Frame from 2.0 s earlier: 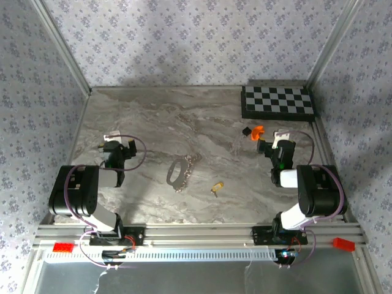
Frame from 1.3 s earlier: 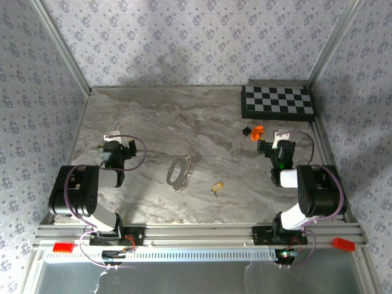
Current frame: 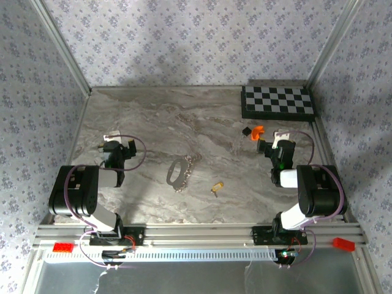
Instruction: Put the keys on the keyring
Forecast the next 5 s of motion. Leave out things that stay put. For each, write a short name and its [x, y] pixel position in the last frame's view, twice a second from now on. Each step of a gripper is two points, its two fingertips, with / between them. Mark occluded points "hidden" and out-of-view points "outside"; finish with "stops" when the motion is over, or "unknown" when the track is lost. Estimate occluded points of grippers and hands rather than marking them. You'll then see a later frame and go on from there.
robot's left gripper: [107, 145]/[128, 141] [107, 145]/[128, 141] [106, 145]/[128, 141] [105, 144]/[127, 140] [110, 134]/[131, 128] [152, 163]/[171, 166] [166, 188]/[179, 192] [168, 189]/[176, 192] [170, 190]/[177, 192] stops
robot's right gripper: [264, 139]/[285, 141] [264, 139]/[285, 141] [264, 139]/[285, 141] [261, 138]/[283, 138] [258, 123]/[281, 124] [221, 160]/[240, 153] [214, 188]/[232, 181] [215, 193]/[233, 186] [215, 191]/[233, 185] [217, 190]/[235, 183] [218, 190]/[237, 183]

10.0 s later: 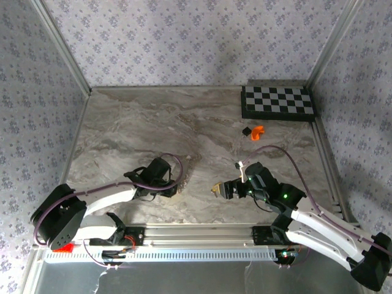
metal plate with keyrings: [179, 173] [179, 173] [179, 173] [179, 174] [178, 177] [186, 186] [201, 196] [200, 194] [206, 199] [206, 200] [202, 200]
robot's left gripper: [172, 188]/[175, 188] [172, 188]/[175, 189] [173, 190]/[175, 191] [174, 190]/[174, 190] [173, 180]/[173, 180] [184, 178]/[184, 178] [199, 182]/[199, 182] [198, 181]/[198, 181] [199, 187]/[200, 187] [201, 189]/[201, 189] [203, 192]/[203, 192]
robot's right gripper: [221, 185]/[240, 178] [221, 183]/[240, 176] [221, 182]/[240, 175] [221, 182]/[240, 175] [214, 185]/[230, 175] [208, 190]/[214, 178] [213, 191]/[213, 187] [212, 190]/[212, 190] [209, 188]/[209, 187] [204, 199]/[204, 194] [206, 197]/[206, 193]

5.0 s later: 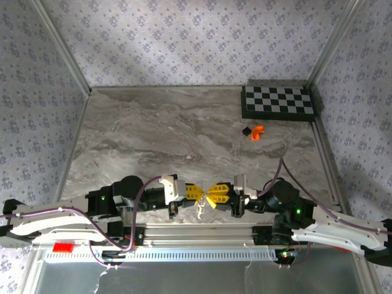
metal plate with keyrings: [202, 200] [202, 201] [204, 200] [211, 203] [206, 201] [204, 206] [201, 205] [197, 205] [201, 206] [207, 207] [206, 207]
robot's left gripper: [203, 192]/[203, 192] [204, 193]/[204, 194] [195, 173]/[204, 198] [185, 174]/[195, 201] [200, 187]/[203, 203] [206, 191]/[208, 200] [208, 195]/[208, 196] [200, 194]/[200, 194] [203, 199]/[203, 199] [203, 199]/[203, 199] [203, 195]/[203, 199]
robot's right gripper: [206, 197]/[206, 193] [205, 196]/[205, 194] [209, 191]/[209, 190] [211, 191]/[211, 191] [211, 196]/[211, 196] [211, 197]/[211, 197] [211, 197]/[211, 197] [216, 206]/[217, 193] [207, 203]/[208, 194] [206, 202]/[206, 197] [206, 199]/[206, 198]

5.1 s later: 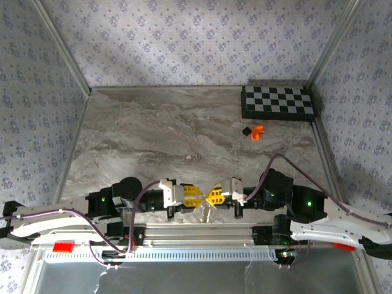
metal plate with keyrings: [206, 206] [204, 205] [202, 203] [204, 204] [202, 202] [196, 202] [191, 199] [189, 198] stops
robot's left gripper: [202, 193]/[203, 199] [198, 192]/[199, 200] [201, 198]/[201, 201] [201, 199]/[201, 199] [199, 195]/[199, 195] [195, 193]/[195, 193] [190, 192]/[190, 192] [187, 192]/[187, 192] [186, 190]/[186, 190] stops
robot's right gripper: [206, 199]/[206, 199] [206, 200]/[206, 200] [204, 201]/[204, 200] [204, 201]/[204, 201] [209, 207]/[209, 185] [218, 179]/[232, 165] [221, 182]/[235, 177] [218, 186]/[228, 183] [214, 190]/[222, 188] [212, 189]/[218, 188] [212, 189]/[216, 188]

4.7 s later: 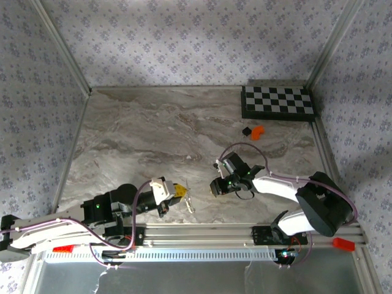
metal plate with keyrings: [189, 197] [187, 197] [183, 197] [180, 197] [180, 197] [179, 197] [177, 195] [175, 194] stops
robot's left gripper: [186, 189]/[186, 189] [183, 190]/[183, 190] [180, 189]/[180, 189] [179, 191]/[179, 191] [178, 191]/[178, 191] [177, 190]/[177, 190] [175, 189]/[175, 189] [172, 188]/[172, 188] stops
robot's right gripper: [212, 189]/[217, 188] [211, 190]/[215, 189] [210, 191]/[214, 190] [209, 190]/[211, 189] [208, 191]/[211, 190] [208, 190]/[210, 189] [208, 189]/[208, 189] [213, 196]/[214, 196] [214, 202]/[214, 202] [214, 204]/[218, 201] [215, 200]/[221, 198]

